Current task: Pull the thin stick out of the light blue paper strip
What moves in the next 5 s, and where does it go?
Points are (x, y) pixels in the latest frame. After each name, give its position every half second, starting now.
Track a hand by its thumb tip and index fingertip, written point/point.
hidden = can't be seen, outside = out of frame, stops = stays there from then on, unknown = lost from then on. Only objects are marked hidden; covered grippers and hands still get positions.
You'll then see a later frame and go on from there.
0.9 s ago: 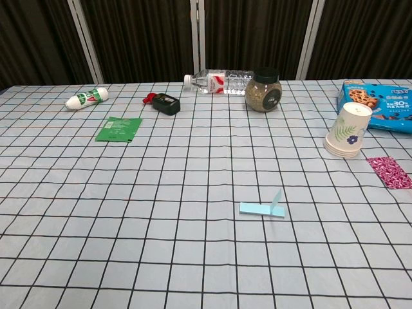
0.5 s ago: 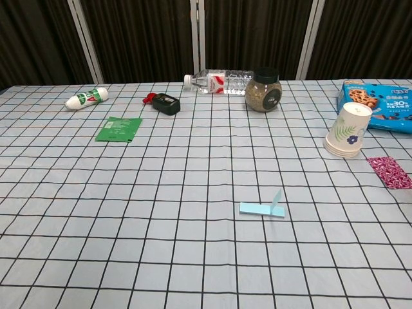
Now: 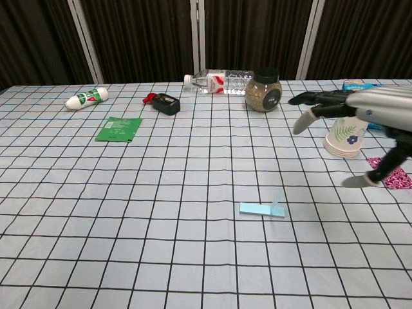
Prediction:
blue and pink sticky note pad: (262, 210) (262, 210) (262, 210) (262, 210) (261, 209) (235, 171) (218, 144) (206, 133) (203, 129) stops
light blue paper strip: (276, 204) (276, 204) (276, 204) (277, 207) (273, 201) (244, 154) (228, 123) (216, 111) (211, 106) stops
left robot hand: outside outside outside outside outside (6, 153)/(30, 93) (92, 146)/(109, 104) (163, 141)/(173, 113) (188, 142)/(190, 123) (195, 141)/(195, 127) (196, 139)/(196, 128)
right robot hand: (343, 184)/(295, 133) (292, 205)/(257, 183) (288, 207)/(265, 195) (287, 201)/(280, 197) (274, 189)/(272, 187) (246, 141)/(244, 139) (231, 112)/(229, 109) (219, 100)/(217, 97) (215, 95)/(213, 92) stops

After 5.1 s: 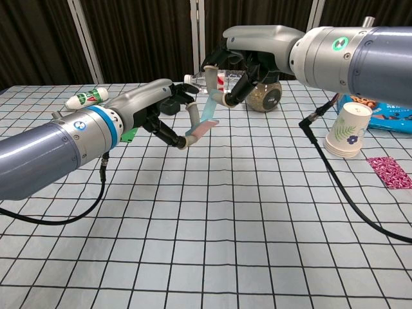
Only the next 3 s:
blue and pink sticky note pad: (201, 129) (196, 131) (192, 128) (160, 135) (130, 142) (151, 164) (151, 164)
light blue paper strip: (209, 107) (209, 109) (210, 104) (247, 87) (283, 126) (263, 158) (263, 158)
left robot hand: (196, 138)/(196, 128) (193, 140)/(188, 132) (189, 139)/(184, 131) (157, 142)/(152, 134) (116, 139)/(117, 120) (90, 137)/(100, 69) outside
right robot hand: (213, 96)/(212, 93) (214, 97)/(212, 93) (218, 91)/(216, 88) (251, 73)/(248, 70) (305, 109)/(294, 93) (350, 126)/(308, 57) outside

